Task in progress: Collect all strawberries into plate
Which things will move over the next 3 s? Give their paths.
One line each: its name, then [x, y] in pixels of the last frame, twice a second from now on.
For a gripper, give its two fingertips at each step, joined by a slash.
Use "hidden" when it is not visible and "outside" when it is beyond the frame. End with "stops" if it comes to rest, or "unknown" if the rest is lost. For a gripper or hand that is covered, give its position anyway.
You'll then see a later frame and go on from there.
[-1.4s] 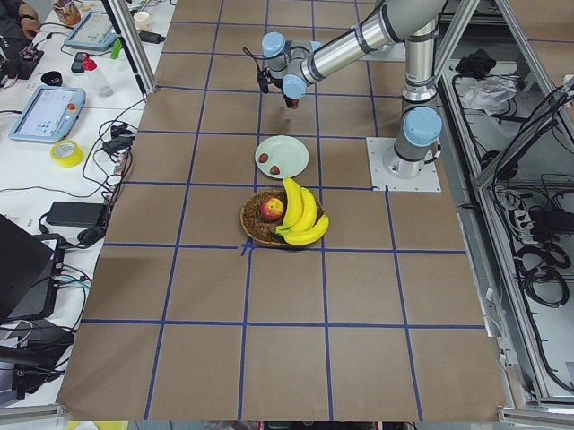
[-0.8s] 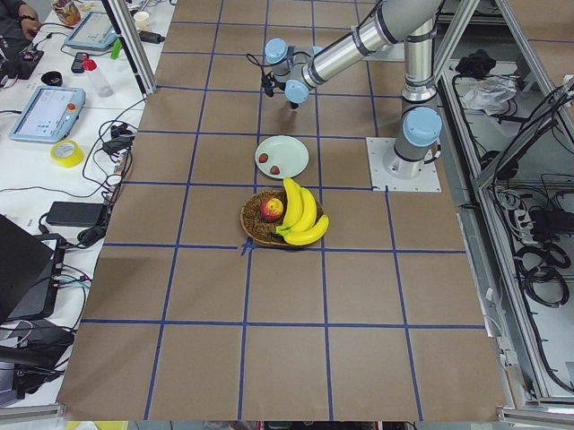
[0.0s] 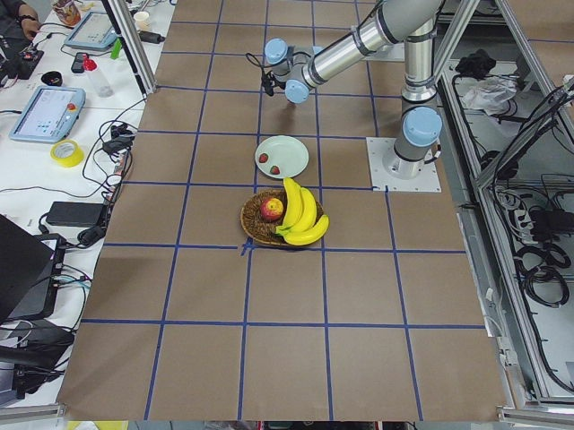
robot's left gripper: [294, 102]/[292, 97] [277, 108]/[275, 102] [273, 140]/[272, 135] [281, 153]/[279, 141] [263, 136]/[261, 118] [261, 101]/[261, 83] [269, 86]/[269, 68]

